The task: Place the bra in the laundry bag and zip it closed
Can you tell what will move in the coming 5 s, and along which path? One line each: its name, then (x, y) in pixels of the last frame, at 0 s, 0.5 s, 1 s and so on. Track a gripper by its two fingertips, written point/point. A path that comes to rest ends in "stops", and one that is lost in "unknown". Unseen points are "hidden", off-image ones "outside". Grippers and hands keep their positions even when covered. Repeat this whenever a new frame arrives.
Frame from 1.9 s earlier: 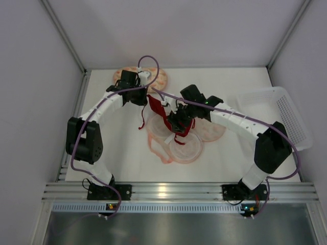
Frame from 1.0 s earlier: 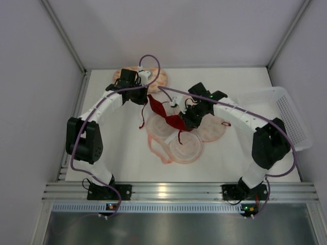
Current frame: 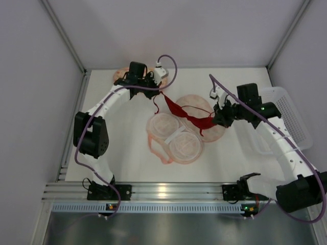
red bra: (188, 114) (180, 123) (174, 130) (174, 131) (174, 132) (174, 132) (174, 131) (173, 130) (173, 130) (173, 133) (173, 134)
robot's left gripper: (160, 93)/(160, 93) (150, 114)/(150, 114) (143, 113)/(143, 113) (143, 115)/(147, 120) (165, 138)/(169, 146) (175, 151)/(181, 160) (176, 151)/(176, 151) (177, 134)/(177, 134) (175, 126)/(175, 126) (173, 126)/(173, 128) (147, 101)/(153, 107)
robot's right gripper: (212, 121)/(212, 121) (197, 146)/(197, 146) (192, 150)/(192, 150) (191, 152)/(191, 152) (189, 150)/(189, 150) (188, 148)/(188, 148) (187, 150)/(189, 148) (195, 135)/(198, 133) (192, 137)/(193, 136) (188, 148)/(189, 149) (188, 144)/(190, 144)

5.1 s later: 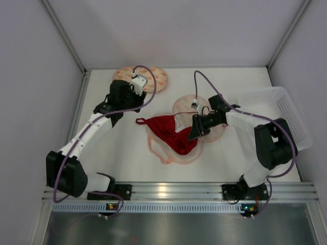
robot's left gripper: (137, 99)/(144, 103) (127, 120)/(133, 121) (134, 123)/(139, 123) (132, 114)/(133, 114) (134, 124)/(137, 124) (137, 120)/(141, 119) (136, 117)/(140, 117) (133, 108)/(141, 106) (140, 118)/(145, 117) (139, 107)/(139, 107) (164, 120)/(164, 120)
robot's right gripper: (188, 140)/(189, 139) (190, 132)/(193, 131) (194, 129)/(197, 129) (195, 127)/(198, 127) stops

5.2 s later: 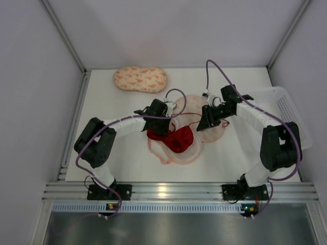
robot's left gripper: (166, 131)/(167, 131) (161, 111)/(169, 116) (141, 112)/(149, 114) (145, 118)/(152, 119) (145, 119)/(152, 120) (147, 120)/(154, 120) (149, 119)/(156, 120) (149, 119)/(156, 119) (145, 114)/(153, 115) (141, 115)/(150, 117) (141, 115)/(150, 117)
robot's right gripper: (197, 130)/(200, 129) (193, 121)/(196, 121) (174, 117)/(177, 116) (166, 120)/(170, 119) (166, 121)/(166, 121) (169, 120)/(169, 120) (181, 124)/(181, 124) (180, 127)/(180, 127) (184, 116)/(188, 115) (218, 112)/(221, 110) (224, 123)/(228, 121)

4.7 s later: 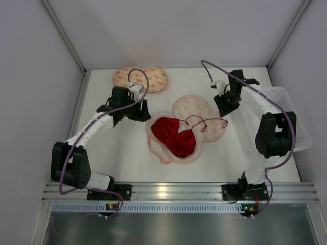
robot's left gripper: (141, 115)/(150, 117) (141, 115)/(150, 118) (140, 115)/(149, 117) (140, 116)/(149, 117) (140, 116)/(149, 117) (140, 116)/(149, 117) (140, 116)/(149, 118) (139, 116)/(148, 118) (138, 117)/(147, 118) (137, 117)/(146, 119) (136, 125)/(145, 127)
robot's right gripper: (221, 116)/(225, 114) (224, 125)/(228, 122) (225, 126)/(225, 126) (227, 121)/(228, 120) (224, 126)/(227, 125) (222, 129)/(225, 127) (225, 125)/(225, 125) (212, 116)/(212, 116) (177, 130)/(177, 130) (178, 141)/(180, 140) (197, 112)/(203, 109)

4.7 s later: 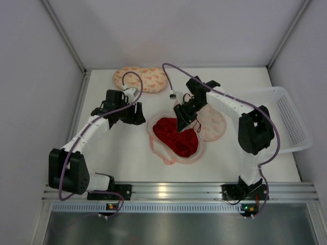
peach patterned mesh laundry bag: (186, 129) (186, 129) (186, 129) (186, 128) (181, 129) (176, 132) (175, 133) stops
robot's left gripper: (136, 119)/(145, 121) (139, 130)/(146, 132) (142, 133)/(148, 133) (145, 119)/(152, 120) (141, 118)/(149, 119) (143, 119)/(154, 119) (157, 128)/(165, 127) (166, 129)/(167, 129) (168, 127)/(168, 127) (169, 127)/(169, 127) (165, 131)/(165, 131)
robot's right gripper: (178, 131)/(182, 128) (210, 110)/(217, 107) (214, 113)/(216, 111) (215, 113)/(215, 113) (194, 116)/(194, 116) (173, 130)/(173, 130) (168, 134)/(168, 134) (168, 134)/(168, 134) (170, 125)/(172, 119) (167, 145)/(167, 144) (174, 141)/(174, 141)

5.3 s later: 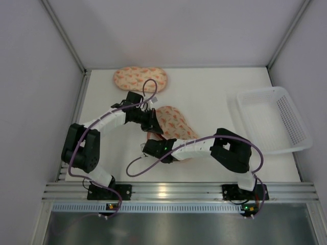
red bra: (173, 136) (171, 136) (170, 135) (170, 137) (169, 137) (168, 136) (167, 135) (166, 135) stops
peach patterned mesh laundry bag: (174, 134) (172, 133) (172, 133) (171, 136) (168, 137) (167, 135) (166, 134) (165, 134) stops
robot's left gripper: (163, 133)/(163, 133) (166, 126)/(166, 126) (166, 126)/(166, 126) (159, 137)/(159, 137) (155, 144)/(155, 144) (156, 140)/(156, 140) (155, 138)/(155, 138) (143, 118)/(151, 123) (176, 136)/(175, 148) (192, 151)/(187, 161) (185, 151)/(181, 159)
robot's right gripper: (173, 142)/(173, 139) (167, 140)/(166, 136) (162, 137)/(162, 132) (162, 131)/(163, 121) (186, 112)/(198, 104) (181, 132)/(187, 133) (178, 136)/(178, 136) (177, 135)/(177, 135) (178, 136)/(178, 136) stops

